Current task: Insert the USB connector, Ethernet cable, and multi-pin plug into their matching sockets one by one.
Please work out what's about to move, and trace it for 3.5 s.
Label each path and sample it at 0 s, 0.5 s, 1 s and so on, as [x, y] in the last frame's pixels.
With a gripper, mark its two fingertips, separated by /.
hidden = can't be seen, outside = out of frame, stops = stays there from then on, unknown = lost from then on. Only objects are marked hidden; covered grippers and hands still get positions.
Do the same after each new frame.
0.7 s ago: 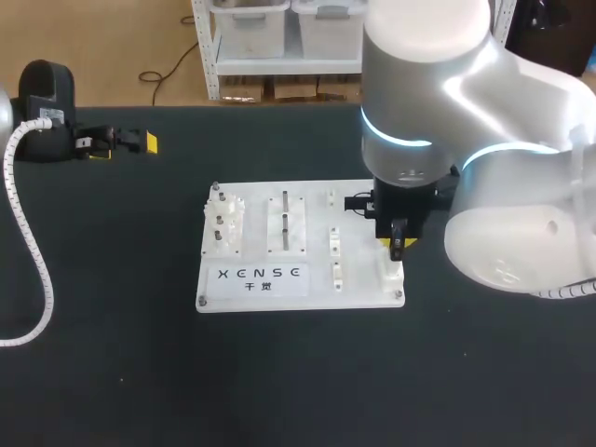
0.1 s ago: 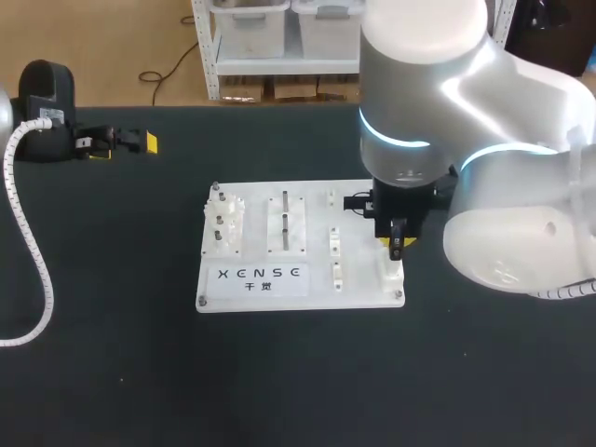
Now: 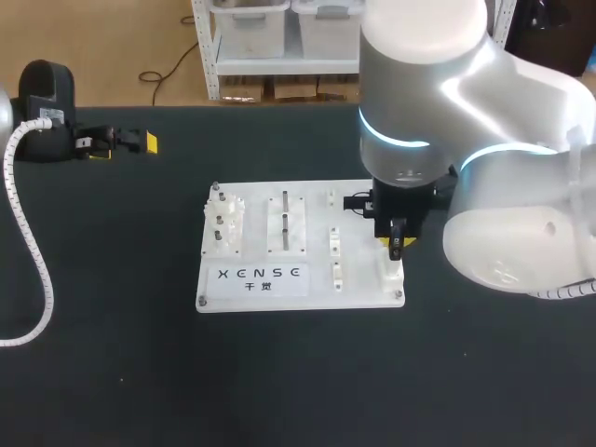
robot's right gripper: [393, 242]/[404, 242] [393, 242]/[404, 242] [393, 242]/[404, 242] [393, 245]/[404, 245] [393, 246]/[404, 246] [396, 249]/[407, 249] [397, 247]/[408, 247] [379, 241]/[412, 242]

